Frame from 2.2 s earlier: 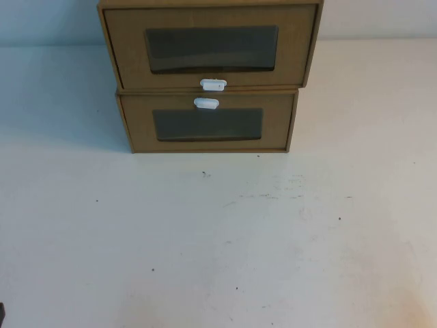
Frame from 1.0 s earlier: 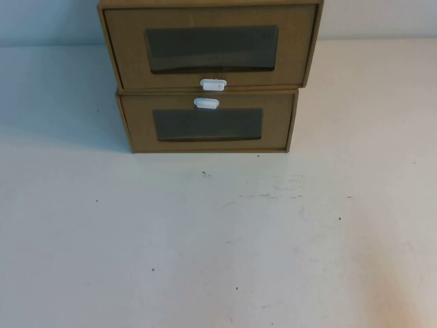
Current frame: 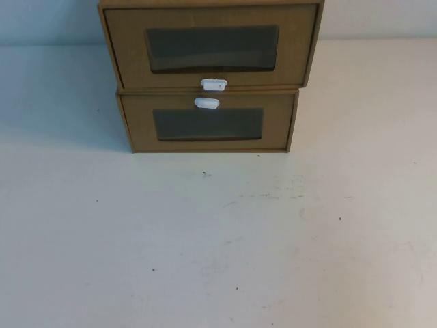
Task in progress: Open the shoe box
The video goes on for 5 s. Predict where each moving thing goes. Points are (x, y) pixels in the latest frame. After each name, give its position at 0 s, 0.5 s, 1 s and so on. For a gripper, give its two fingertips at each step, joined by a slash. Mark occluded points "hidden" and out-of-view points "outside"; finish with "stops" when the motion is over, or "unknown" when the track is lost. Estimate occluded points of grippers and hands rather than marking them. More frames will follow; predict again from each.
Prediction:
brown cardboard shoe box drawer: (212, 46) (212, 46) (213, 59) (213, 59) (214, 52) (217, 53) (219, 56) (220, 59) (219, 59) (217, 59) (215, 57)
right gripper: outside outside outside (315, 59)/(315, 68) (255, 68)/(248, 89) (237, 77)/(229, 102) (230, 84)/(224, 107) (218, 87)/(214, 108) (223, 90)/(220, 104) (222, 90)/(221, 99) (218, 87)/(217, 94)

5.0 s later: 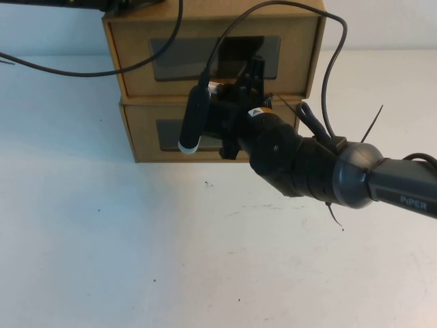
brown cardboard shoe box drawer: (215, 57) (219, 58) (219, 75) (220, 92) (222, 98) (220, 98) stops
right gripper: (218, 87)/(217, 94) (223, 89)/(222, 96) (224, 129)/(223, 137) (224, 170)/(223, 178) (233, 175)/(231, 183) (261, 132)/(260, 140) (288, 89)/(288, 97) outside outside outside outside

